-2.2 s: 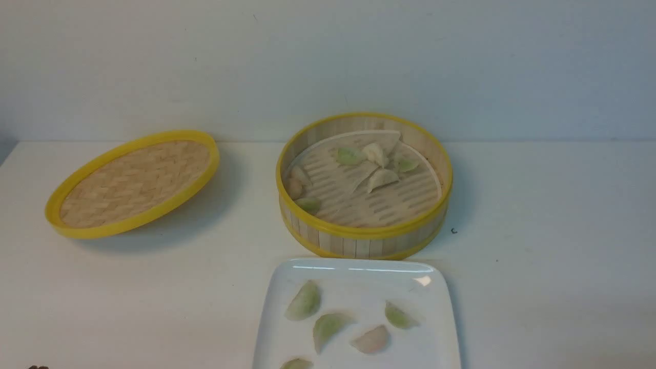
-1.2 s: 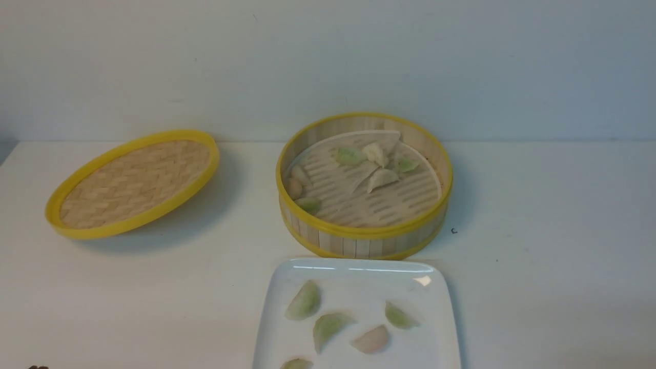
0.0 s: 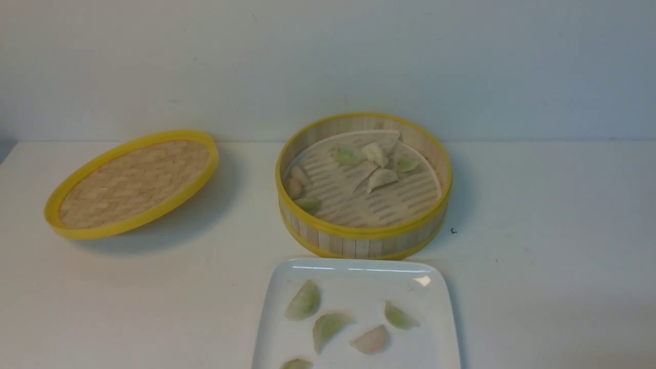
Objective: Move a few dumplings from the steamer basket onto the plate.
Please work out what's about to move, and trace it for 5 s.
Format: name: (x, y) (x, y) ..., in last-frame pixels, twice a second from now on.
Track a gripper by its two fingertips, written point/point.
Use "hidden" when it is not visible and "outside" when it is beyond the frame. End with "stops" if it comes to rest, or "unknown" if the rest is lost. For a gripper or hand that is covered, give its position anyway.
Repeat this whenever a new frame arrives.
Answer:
green dumpling: (308, 206) (308, 206) (308, 206) (308, 206) (308, 206) hidden (302, 188) (307, 168) (340, 263) (355, 286) (353, 295)
robot's left gripper: outside (74, 177)/(74, 177) (260, 166)/(260, 166) (311, 165)/(311, 166) (306, 189)/(323, 203) (305, 196)/(322, 211) (312, 177)/(319, 182) (324, 141)/(333, 145) (367, 251)/(375, 257) (363, 284)/(374, 293) (370, 238)/(381, 246)

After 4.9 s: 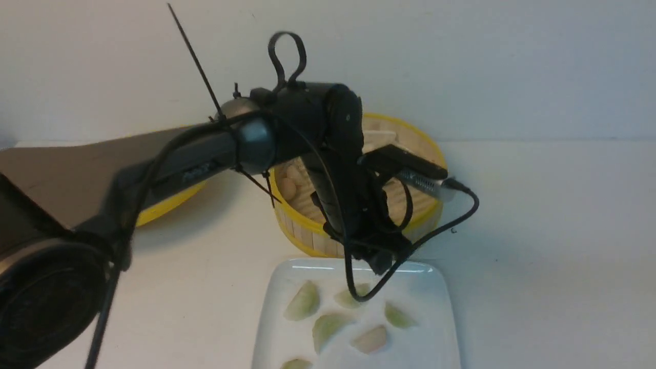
white dumpling: hidden (378, 180) (378, 180) (378, 180) (378, 180) hidden hidden hidden hidden (419, 364) (419, 364)
robot's left gripper: (367, 258)/(384, 271) (312, 153)/(312, 153) (169, 211)/(169, 211) (9, 224)/(9, 224) outside outside outside outside stops
robot's right gripper: outside (605, 197)/(605, 197) (458, 157)/(461, 155) (376, 167)/(397, 151) (369, 180)/(390, 162) (368, 187)/(387, 171) (385, 160)/(408, 146) (419, 293)/(444, 272) (409, 358)/(437, 340) (396, 349)/(433, 326) (375, 147)/(413, 123)

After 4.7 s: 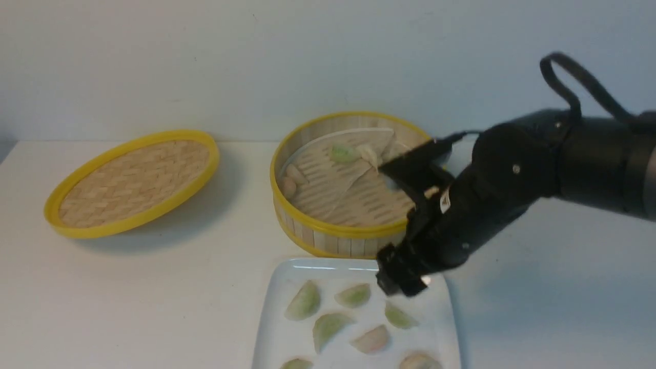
green dumpling: hidden (402, 162) (402, 162) hidden hidden hidden hidden hidden (414, 306) stops
robot's right gripper: (389, 288)/(425, 262) (379, 138)/(415, 118) (377, 162)/(408, 146) (382, 164)/(407, 152) (398, 157)/(406, 153) (406, 144)/(416, 140) (443, 272)/(452, 268) (414, 297)/(436, 286) (465, 168)/(469, 167) outside outside

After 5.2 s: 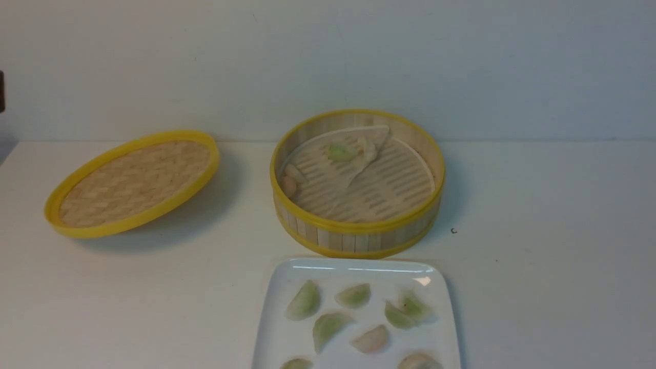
robot's left gripper: outside outside (27, 322)/(27, 322) (48, 289)/(48, 289) (39, 349)/(39, 349) outside stops

